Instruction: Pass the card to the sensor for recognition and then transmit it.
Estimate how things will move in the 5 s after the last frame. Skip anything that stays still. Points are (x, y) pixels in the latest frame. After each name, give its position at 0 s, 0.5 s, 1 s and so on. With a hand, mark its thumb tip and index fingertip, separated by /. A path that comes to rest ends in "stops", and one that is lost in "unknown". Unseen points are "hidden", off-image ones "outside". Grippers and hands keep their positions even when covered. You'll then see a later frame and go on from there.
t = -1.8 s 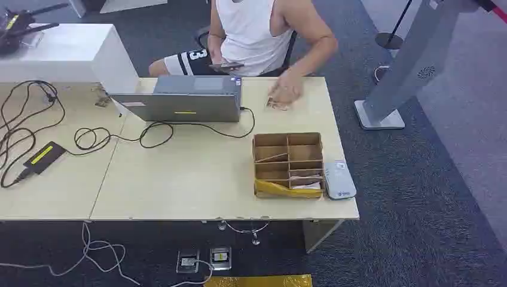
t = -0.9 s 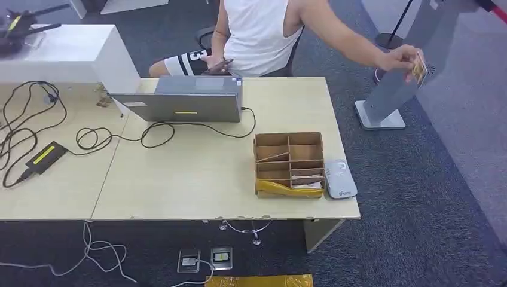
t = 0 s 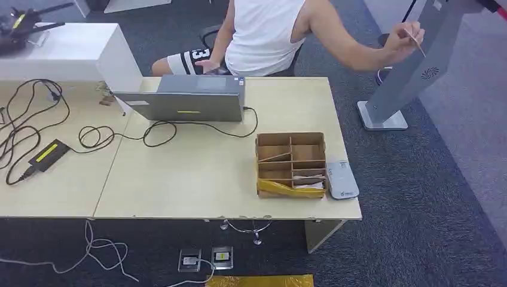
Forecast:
yellow printed card: (414, 44) (417, 34) hidden hidden (387, 55) (388, 53) (390, 51) (386, 91) (381, 126) (375, 144) (364, 159)
human hand on the left: (196, 63)/(209, 74) (193, 65)/(207, 75) (192, 65)/(206, 75) (192, 66)/(206, 75) (192, 66)/(206, 75) (191, 46)/(199, 55) (191, 16)/(188, 24) (192, 6)/(183, 13) stops
human hand on the right: (409, 41)/(414, 36) (411, 35)/(419, 30) (400, 46)/(408, 41) (389, 57)/(397, 53) (381, 60)/(389, 55) (329, 61)/(334, 59) (252, 66)/(253, 70) (235, 66)/(237, 75) stops
right robot hand: outside (433, 52)/(478, 4) (414, 57)/(440, 17) (395, 62)/(402, 30) (384, 63)/(380, 38) (385, 58)/(382, 40) (386, 55)/(383, 41) (387, 93)/(389, 82) (386, 127)/(389, 116) (377, 144)/(379, 133) (362, 161)/(364, 151)

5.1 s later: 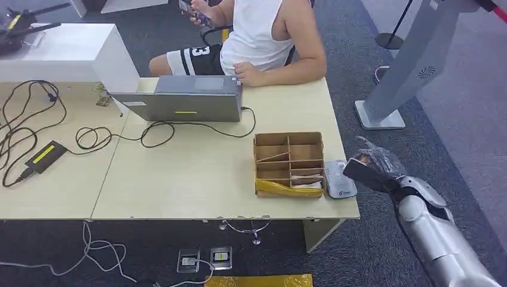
yellow printed card: (362, 162) (358, 171) (358, 174) (373, 134) (387, 93) (402, 52) (364, 60) (318, 83) (285, 110) stops
human hand on the left: (191, 6)/(182, 12) (191, 9)/(182, 16) (192, 10)/(184, 19) (194, 22)/(187, 31) (196, 33)/(191, 44) (198, 44)/(195, 56) (197, 44)/(195, 56) (197, 43)/(195, 56) (203, 43)/(200, 54) (210, 43)/(207, 52) (207, 42)/(204, 51)
human hand on the right: (234, 66)/(236, 77) (234, 67)/(236, 77) (234, 67)/(236, 77) (283, 62)/(287, 67) (331, 58)/(339, 57) (380, 54)/(390, 47) (354, 60)/(362, 61) (321, 79)/(326, 85) (275, 84)/(276, 89) (244, 57)/(243, 64) (241, 60)/(241, 68)
right robot hand: (359, 165)/(360, 155) (355, 174)/(355, 164) (355, 177)/(354, 167) (369, 137)/(368, 125) (383, 96)/(383, 83) (397, 56)/(397, 40) (362, 64)/(361, 48) (337, 66)/(339, 36) (325, 67)/(335, 14) (313, 94)/(326, 38) (307, 138)/(314, 85)

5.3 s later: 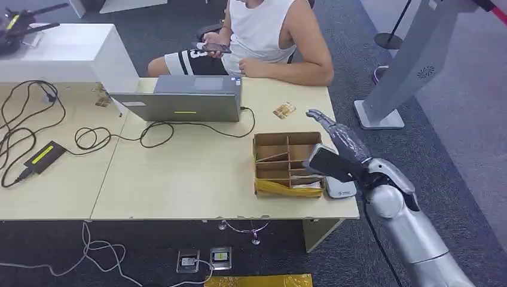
gray-brown card: (307, 178) (307, 178) (307, 178) (307, 178) (307, 178) (307, 178) (307, 178) (307, 178) (308, 176) (309, 174) (323, 150)
right robot hand: (303, 164)/(307, 113) (304, 172)/(307, 128) (304, 179)/(307, 144) (308, 184)/(309, 145) (307, 190)/(304, 146) (307, 190)/(303, 148) (307, 189)/(304, 149) (308, 186)/(306, 152) (309, 183)/(308, 158) (309, 179)/(310, 163) (323, 156)/(325, 141)

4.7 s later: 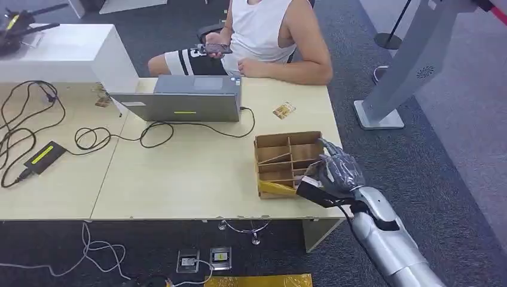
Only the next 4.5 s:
gray-brown card: (309, 173) (332, 136) (343, 121) hidden (354, 77) (335, 116) (314, 166) (309, 173) (309, 173) (305, 178)
human hand on the left: (208, 42)/(204, 51) (208, 40)/(205, 50) (210, 40)/(208, 50) (211, 41)/(208, 52) (212, 43)/(209, 53) (184, 50)/(182, 65) (173, 56)/(177, 72) (178, 65)/(182, 75) (178, 66)/(183, 76) (182, 63)/(183, 75)
human hand on the right: (238, 62)/(239, 70) (239, 56)/(241, 63) (335, 109)/(357, 102) (361, 72)/(372, 67) (349, 82)/(357, 80) (336, 109)/(340, 115) (320, 161)/(324, 166) (308, 161)/(308, 171) (279, 127)/(279, 141) (280, 132)/(284, 143)
right robot hand: (310, 178)/(311, 166) (332, 141)/(334, 125) (342, 127)/(342, 115) (367, 70)/(369, 56) (356, 81)/(357, 64) (350, 89)/(353, 40) (436, 51)/(474, 4) outside outside outside

